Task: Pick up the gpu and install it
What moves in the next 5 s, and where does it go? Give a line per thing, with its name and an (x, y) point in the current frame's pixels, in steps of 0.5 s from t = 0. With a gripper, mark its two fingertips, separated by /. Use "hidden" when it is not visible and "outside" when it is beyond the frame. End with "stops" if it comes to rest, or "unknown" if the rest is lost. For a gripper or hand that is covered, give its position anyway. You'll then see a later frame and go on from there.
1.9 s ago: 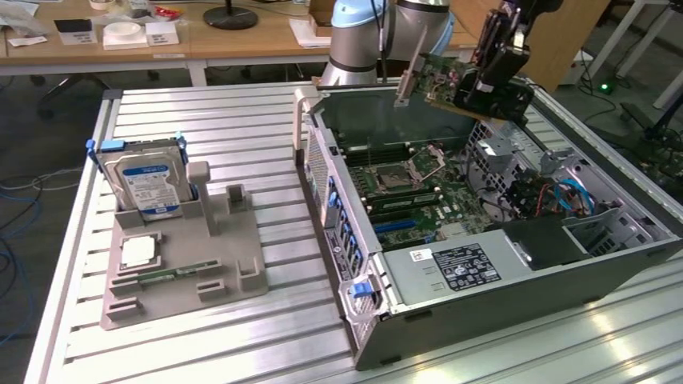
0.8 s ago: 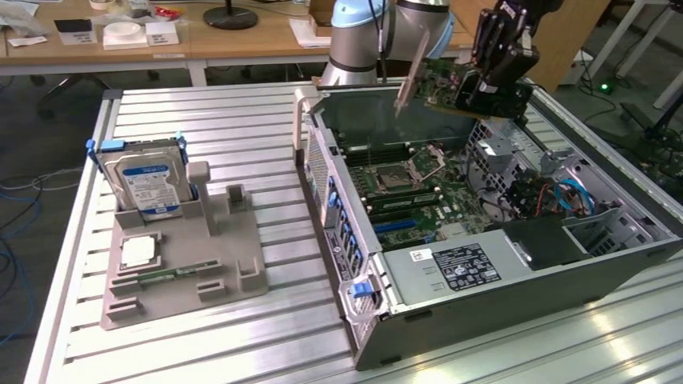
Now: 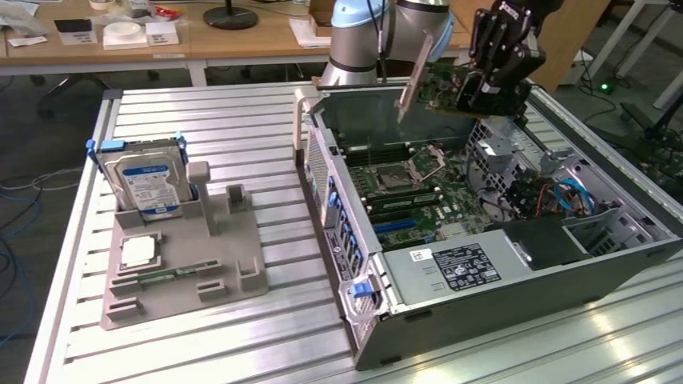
green and black graphics card: (467, 90) (469, 91) (470, 93) (470, 95) (470, 97) (471, 100) (470, 103) (469, 107) (467, 111) (466, 114) (466, 119)
gripper: (471, 98)/(476, 106) (471, 98)/(477, 106) (473, 100)/(479, 107) (473, 101)/(480, 109) (471, 102)/(478, 111) (475, 103)/(481, 111) (474, 107)/(480, 115) (473, 111)/(479, 119) (471, 117)/(477, 125) (470, 121)/(476, 129) (469, 123)/(476, 132)

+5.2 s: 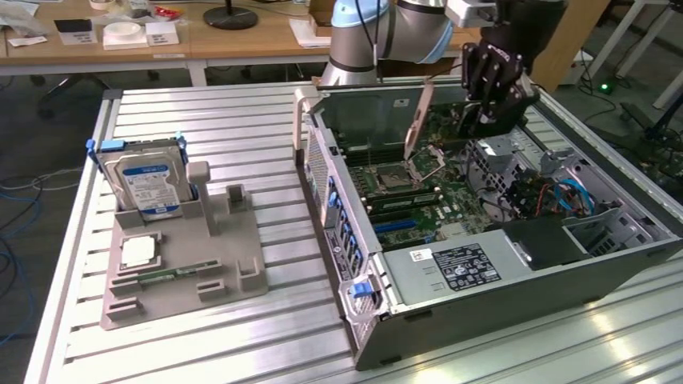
green and black graphics card: (465, 121) (463, 126) (461, 130) (459, 134) (456, 136) (453, 139) (449, 143) (445, 146) (439, 151) (435, 155) (433, 158)
gripper: (469, 124)/(475, 133) (467, 130)/(473, 138) (466, 135)/(472, 144) (465, 138)/(471, 147) (462, 140)/(468, 148) (459, 142)/(465, 150) (454, 147)/(460, 155) (449, 151)/(455, 159) (446, 154)/(451, 163) (439, 159)/(444, 168) (437, 162)/(443, 171)

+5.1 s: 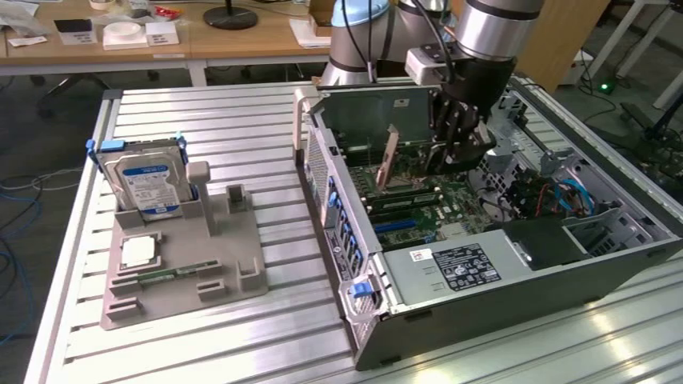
green and black graphics card: (432, 159) (427, 163) (423, 166) (420, 171) (416, 175) (413, 178) (410, 182) (408, 186) (407, 187) stops
gripper: (437, 163)/(443, 171) (435, 166)/(440, 174) (429, 171)/(434, 179) (424, 175)/(429, 183) (423, 178)/(428, 187) (418, 182)/(423, 191) (416, 186)/(421, 195) (412, 190)/(417, 199) (410, 192)/(415, 201) stops

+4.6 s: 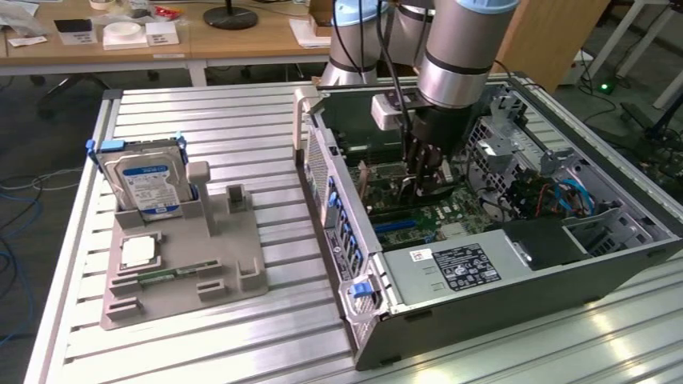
green and black graphics card: (406, 189) (404, 192) (403, 195) (402, 198) (401, 200) (400, 202) (399, 204) (398, 205) stops
gripper: (411, 193)/(415, 202) (410, 195)/(414, 204) (408, 199)/(413, 207) (405, 201)/(409, 210) (404, 205)/(408, 213) (402, 206)/(406, 215) (400, 207)/(405, 216) (399, 209)/(404, 217) stops

